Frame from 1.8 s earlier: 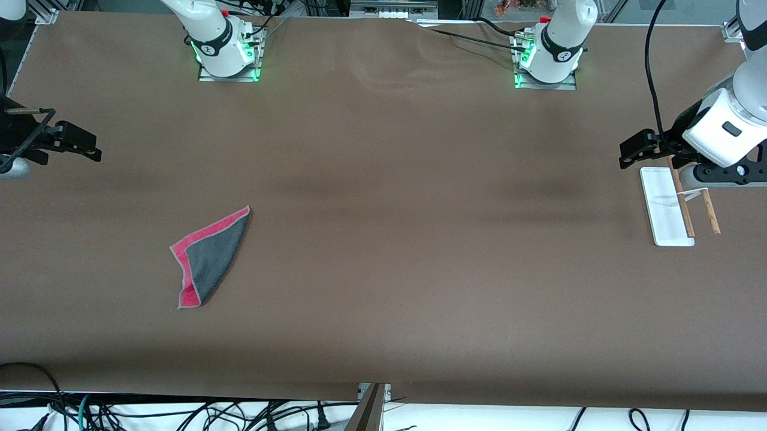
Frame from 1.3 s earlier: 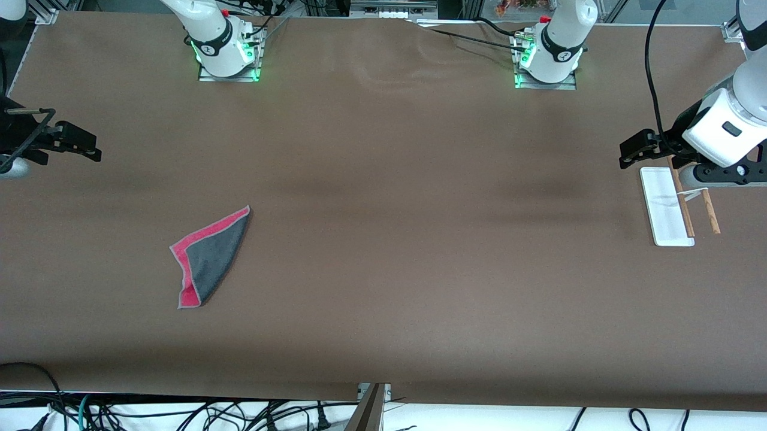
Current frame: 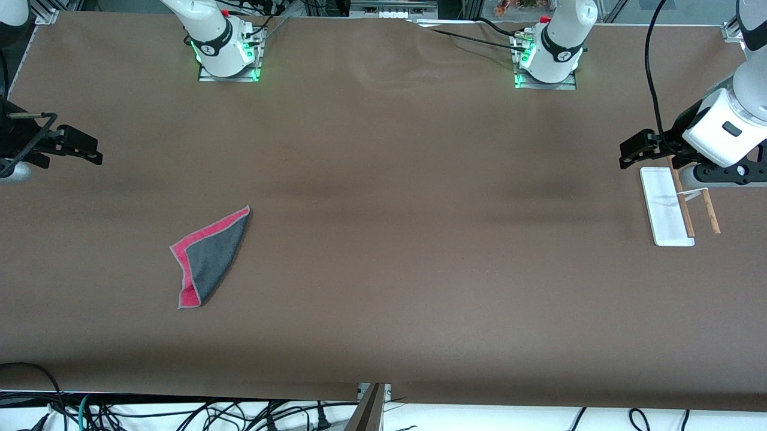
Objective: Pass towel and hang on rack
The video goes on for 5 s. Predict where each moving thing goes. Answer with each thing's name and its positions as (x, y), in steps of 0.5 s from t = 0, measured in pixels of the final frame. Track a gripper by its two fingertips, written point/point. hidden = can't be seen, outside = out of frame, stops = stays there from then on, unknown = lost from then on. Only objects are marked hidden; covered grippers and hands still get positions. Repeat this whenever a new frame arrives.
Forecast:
robot's right gripper: (50, 163)/(99, 160) (73, 196)/(118, 193) (126, 240)/(166, 235) (152, 274)/(188, 269) (178, 292)/(212, 285) (187, 293)/(220, 287) (190, 292)/(222, 285) (196, 283)/(227, 277) (193, 276)/(222, 271) (203, 271)/(208, 270) (203, 272)/(203, 272)

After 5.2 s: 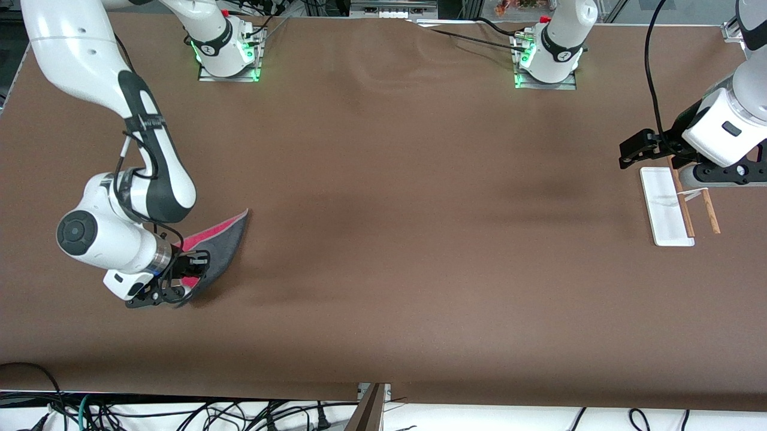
grey and pink towel: (209, 256) (244, 285) (323, 265) (364, 244) (388, 232) (408, 222) (414, 218) stops
robot's left gripper: (623, 163)/(671, 163) (623, 163)/(671, 163) (623, 163)/(671, 163) (623, 163)/(670, 163) (624, 167)/(671, 167) (583, 186)/(625, 189) (530, 204)/(560, 220) (483, 197)/(501, 225) (429, 184)/(444, 217) (420, 183)/(434, 214) (421, 197)/(426, 208)
robot's right gripper: (202, 274)/(202, 274) (232, 266)/(233, 266) (301, 247)/(302, 247) (358, 217)/(358, 217) (395, 200)/(396, 199) (414, 190)/(415, 190) (421, 184)/(422, 184) stops

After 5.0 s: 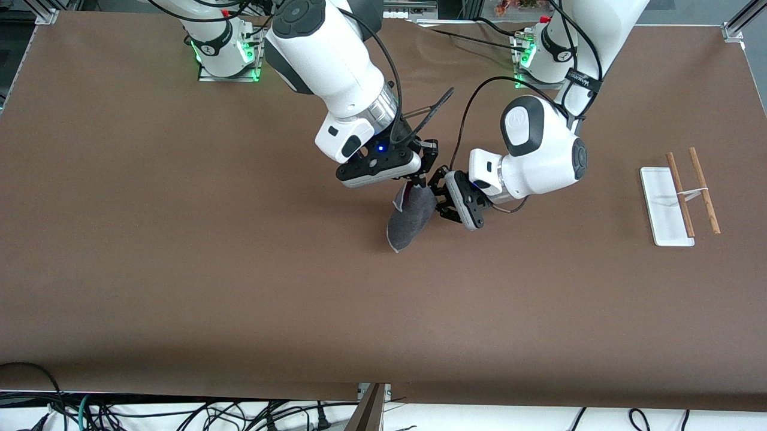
grey and pink towel: (411, 217) (427, 224) (443, 232) (492, 243) (566, 219) (622, 198) (678, 178) (688, 177) (694, 176) stops
robot's left gripper: (421, 197)/(425, 207) (432, 210)/(432, 211) (445, 219)/(446, 220) (504, 229)/(504, 230) (584, 205)/(584, 205) (657, 172)/(657, 173) (703, 157)/(704, 158) (713, 160)/(713, 161) (725, 168)/(725, 169) (726, 165)/(733, 177) (743, 166)/(760, 188)
robot's right gripper: (421, 185)/(422, 185) (420, 185)/(423, 184) (406, 185)/(434, 178) (350, 202)/(396, 190) (266, 231)/(310, 219) (185, 244)/(229, 240) (93, 221)/(138, 225) (24, 172)/(70, 185) (33, 137)/(81, 141) (56, 130)/(106, 131) (66, 132)/(115, 132)

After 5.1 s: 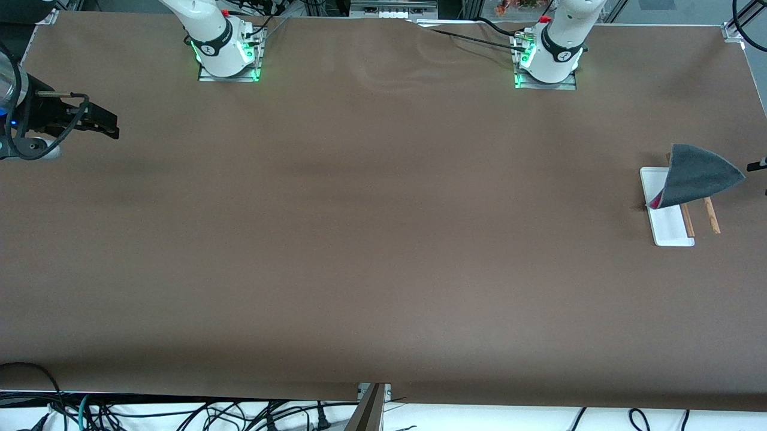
robot's left gripper: (747, 169)/(765, 191) (762, 169)/outside (722, 177)/(750, 196) (671, 155)/(709, 166) (632, 150)/(674, 154) (644, 162)/(688, 165) (644, 151)/(688, 149) (639, 153)/(682, 151) (645, 154)/(689, 152) (653, 152)/(697, 150) (651, 156)/(695, 154)

